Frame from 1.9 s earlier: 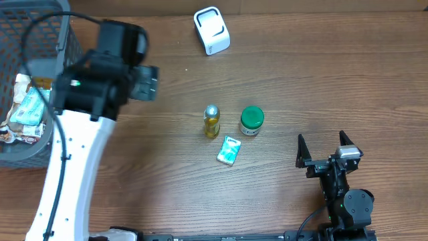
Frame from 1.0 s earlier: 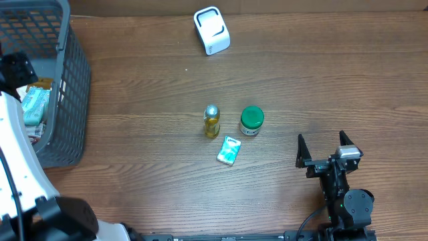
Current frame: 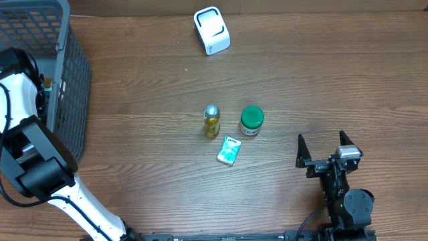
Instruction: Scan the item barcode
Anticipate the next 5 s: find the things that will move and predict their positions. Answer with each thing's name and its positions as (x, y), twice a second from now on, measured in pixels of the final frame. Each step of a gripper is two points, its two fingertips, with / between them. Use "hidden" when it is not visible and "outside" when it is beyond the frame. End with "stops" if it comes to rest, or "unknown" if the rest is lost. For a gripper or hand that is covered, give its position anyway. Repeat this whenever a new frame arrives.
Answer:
brown and cream snack pouch: (25, 109) (25, 109) (25, 110) (25, 94) (6, 76) (32, 50) (98, 82) (156, 122) (160, 131) (161, 136) (161, 136)
flat light teal packet: hidden hidden hidden hidden hidden (13, 32) (82, 74) (153, 117) (165, 122) (171, 124) (170, 122)
robot's left gripper: (22, 118)/(53, 116) (23, 122)/(47, 120) (33, 120)/(35, 120) (30, 104)/(30, 104) outside (9, 49)/(9, 49) (110, 90)/(110, 90) (158, 128)/(158, 128) (160, 135)/(176, 134) (154, 126)/(178, 125) (152, 118)/(181, 121)

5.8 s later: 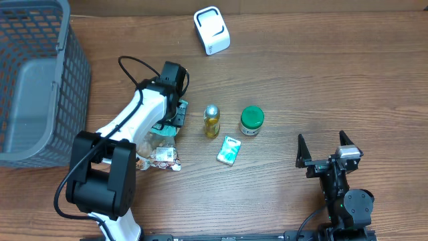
brown and cream snack pouch: (159, 135) (158, 135) (156, 135) (155, 135) (155, 135) (158, 134) (171, 130) stops
flat light teal packet: (169, 118) (159, 128) (149, 141) (148, 143) (146, 143) (150, 142) (166, 139) stops
robot's left gripper: (161, 118)/(175, 120) (145, 128)/(160, 128) (134, 145)/(155, 142) (130, 138)/(159, 134) (100, 140)/(127, 130) (111, 152)/(128, 145) (134, 151)/(151, 145) (119, 116)/(137, 111) (62, 48)/(101, 38) (15, 56)/(59, 41) outside/(31, 58)

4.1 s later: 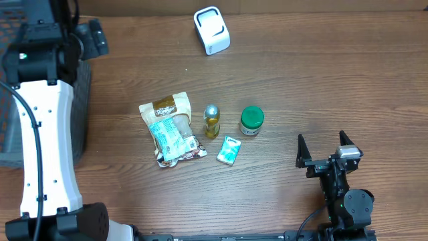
robot's left gripper: (50, 49)/(92, 38) (2, 62)/(46, 46) outside/(31, 58) stops
robot's right gripper: (302, 137)/(339, 132) (302, 137)/(339, 132) (302, 137)/(339, 132) (302, 137)/(339, 132) (302, 137)/(339, 132) (301, 137)/(337, 132) (294, 141)/(327, 136) (302, 131)/(337, 127) (280, 118)/(310, 116) (254, 132)/(267, 132) (217, 148)/(217, 148)

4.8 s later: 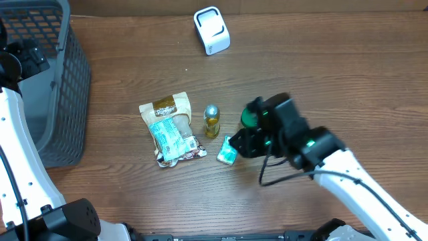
robot's right gripper: (232, 143)/(240, 142) (199, 164)/(199, 164) (185, 135)/(185, 135) (188, 146)/(188, 146) (184, 139)/(184, 139) (172, 141)/(172, 141) (169, 150)/(169, 150) (165, 154)/(169, 151) (166, 153)/(178, 145) (179, 145)/(191, 138) (173, 132)/(186, 124)

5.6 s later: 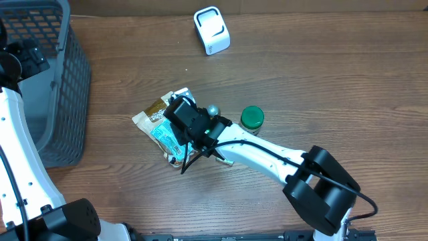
robot's right gripper: (184, 122)/(186, 121) (189, 128)/(190, 127) (180, 136)/(182, 135) (172, 130)/(183, 126) (195, 93)/(231, 86) (208, 100)/(242, 97) (200, 114)/(231, 110) (200, 112)/(227, 110) (203, 111)/(228, 109) (209, 112)/(225, 112) (207, 111)/(224, 107)

